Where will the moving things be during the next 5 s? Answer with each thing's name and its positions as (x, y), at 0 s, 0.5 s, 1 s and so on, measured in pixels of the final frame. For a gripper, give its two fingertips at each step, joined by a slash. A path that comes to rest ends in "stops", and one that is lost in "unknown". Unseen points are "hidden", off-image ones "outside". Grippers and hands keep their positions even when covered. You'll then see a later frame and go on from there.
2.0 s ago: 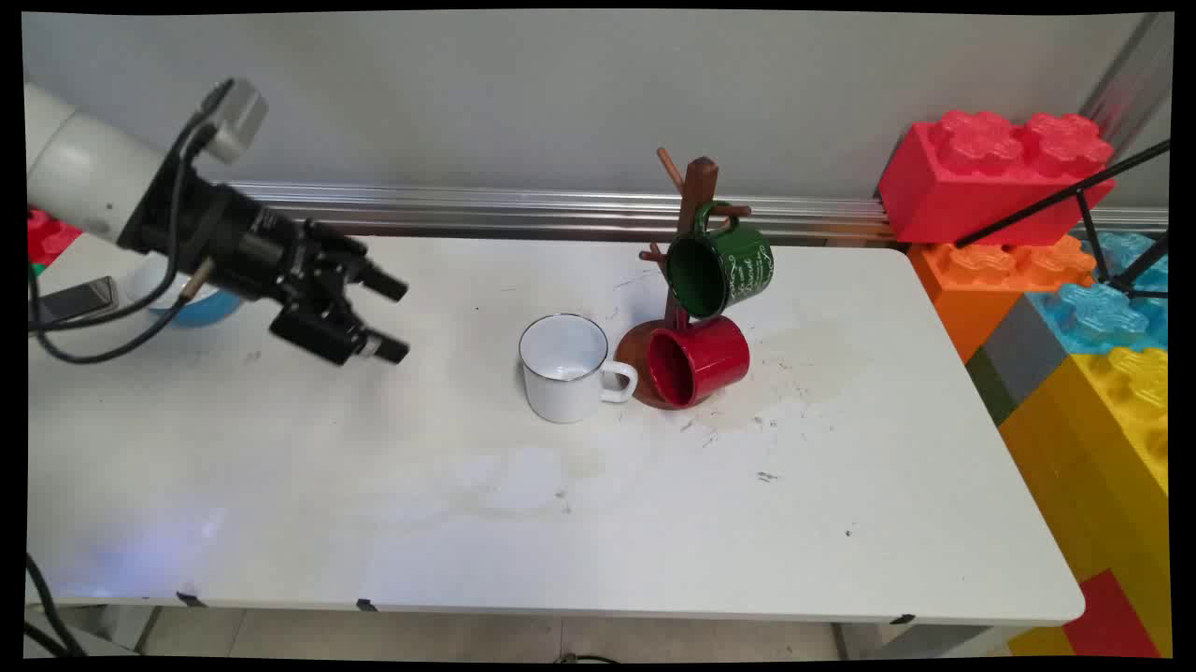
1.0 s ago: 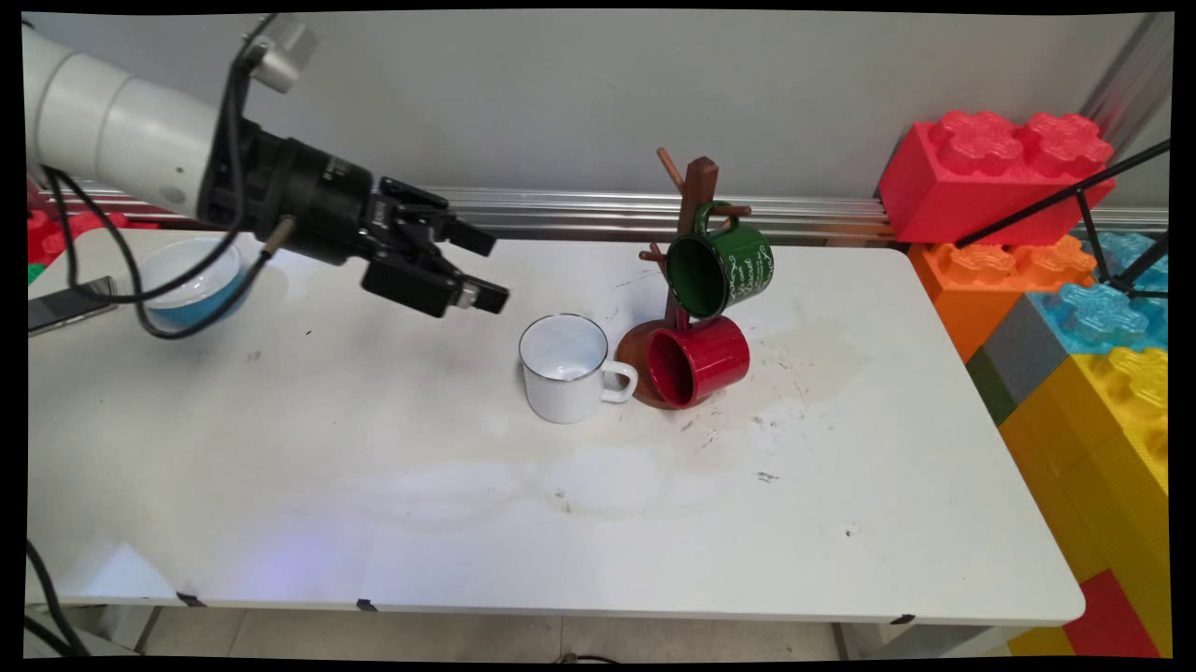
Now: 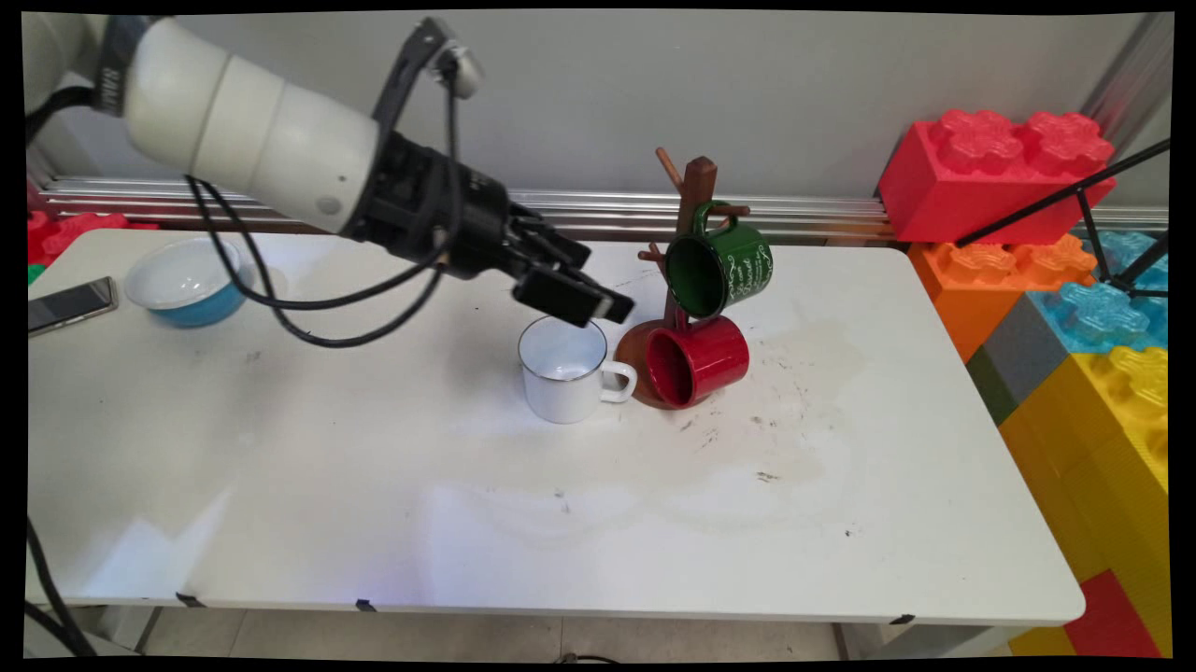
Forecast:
green mug with white lettering: (720, 269) (720, 269) (720, 269) (720, 269) (720, 269) (720, 269) (720, 269) (720, 269) (724, 267) (738, 252) (735, 253)
black robot gripper: (630, 312)/(589, 258) (681, 314)/(634, 262) (715, 318)/(666, 266) (735, 319)/(687, 269) (749, 313)/(699, 266) (765, 308)/(715, 263) (781, 306)/(727, 263) (788, 304)/(732, 263) (771, 291)/(752, 276) (756, 283)/(749, 274) (750, 281)/(744, 273)

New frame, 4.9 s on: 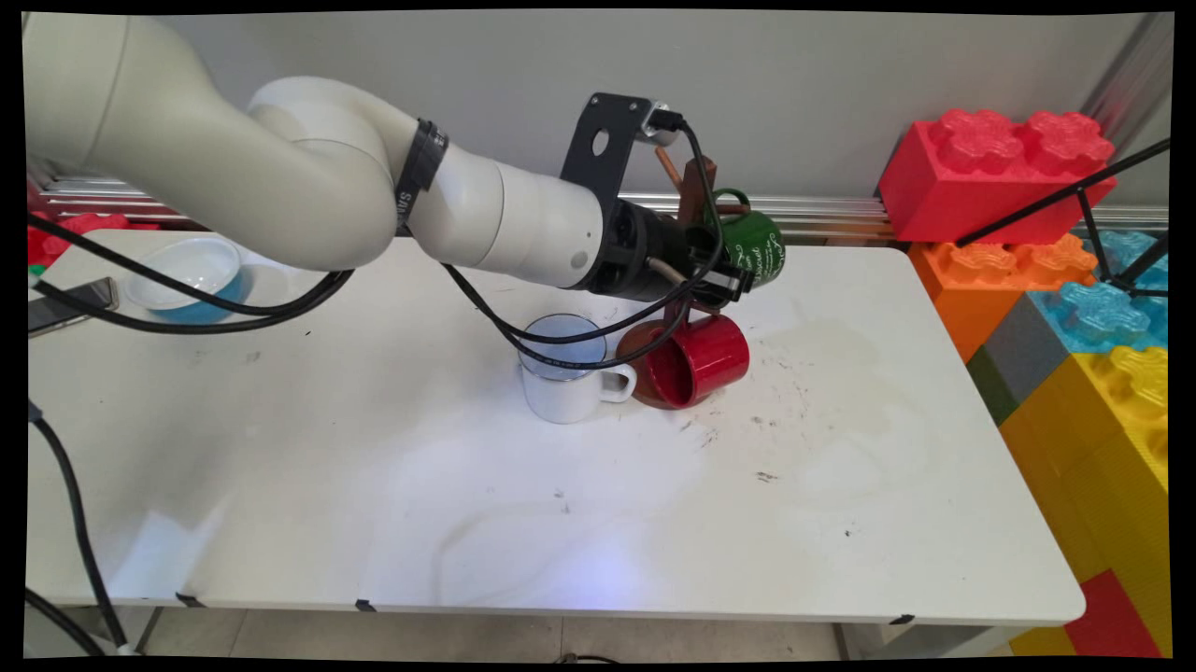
green mug with white lettering: (734, 252) (741, 257) (759, 259) (779, 275) (800, 291) (805, 301) (794, 307) (755, 320) (652, 322) (526, 276) (447, 229)
black robot gripper: (749, 280)/(744, 273) (756, 285)/(749, 278) (774, 287)/(766, 280) (794, 294)/(786, 286) (817, 302)/(809, 295) (821, 316)/(813, 308) (806, 322)/(799, 313) (762, 339)/(757, 329) (651, 345)/(651, 332) (521, 303)/(524, 291) (436, 251)/(442, 242)

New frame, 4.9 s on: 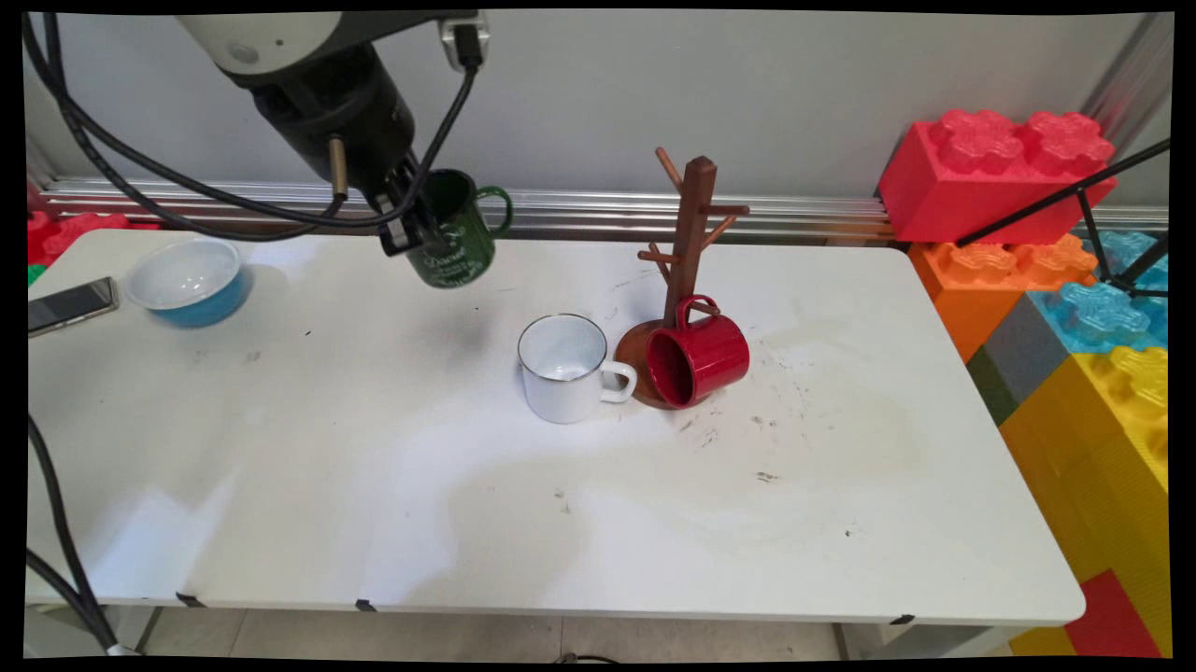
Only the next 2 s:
green mug with white lettering: (447, 228) (451, 238) (455, 247) (475, 278) (486, 300)
black robot gripper: (435, 250)/(441, 241) (441, 258)/(446, 249) (447, 267)/(451, 257) (466, 295)/(470, 287) (477, 315)/(480, 306)

